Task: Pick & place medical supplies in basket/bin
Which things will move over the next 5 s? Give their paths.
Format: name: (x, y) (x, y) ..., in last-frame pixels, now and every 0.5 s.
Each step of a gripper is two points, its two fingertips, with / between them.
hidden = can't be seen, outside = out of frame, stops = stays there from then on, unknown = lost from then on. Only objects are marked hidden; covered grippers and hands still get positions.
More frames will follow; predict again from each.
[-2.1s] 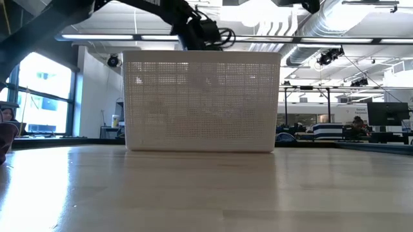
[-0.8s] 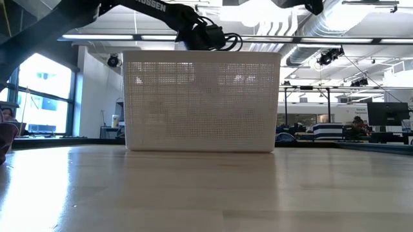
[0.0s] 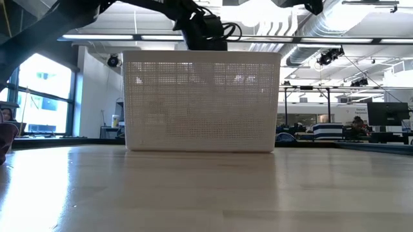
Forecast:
robot's left gripper: (214, 79)/(214, 79) (224, 75)/(226, 74) (233, 87)/(236, 87) (246, 74)/(248, 74) (238, 60)/(238, 60) (231, 9)/(232, 8) outside outside outside outside outside
robot's right gripper: outside/(279, 7) (276, 1)/(280, 9) (276, 3)/(280, 10) (276, 4)/(280, 11) (276, 3)/(280, 11) outside/(285, 4) outside (332, 19)/(332, 19) (318, 41)/(318, 41) (317, 61)/(317, 61) (316, 60)/(316, 60)

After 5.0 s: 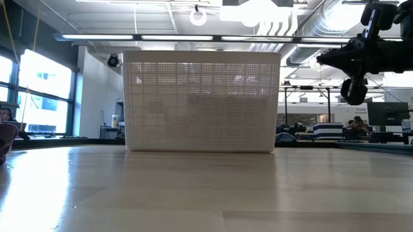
robot's left gripper: outside outside outside outside (88, 20)/(88, 20) (106, 50)/(106, 49) (113, 64)/(112, 58) (114, 67)/(113, 63) stops
robot's right gripper: (316, 60)/(316, 60) (319, 57)/(319, 57) (319, 57)/(319, 57) (319, 58)/(319, 58) (318, 58)/(318, 58) (318, 59)/(318, 59) (318, 59)/(318, 59) (319, 59)/(319, 59) (321, 64)/(321, 64) (321, 70)/(321, 70) (321, 70)/(321, 70)

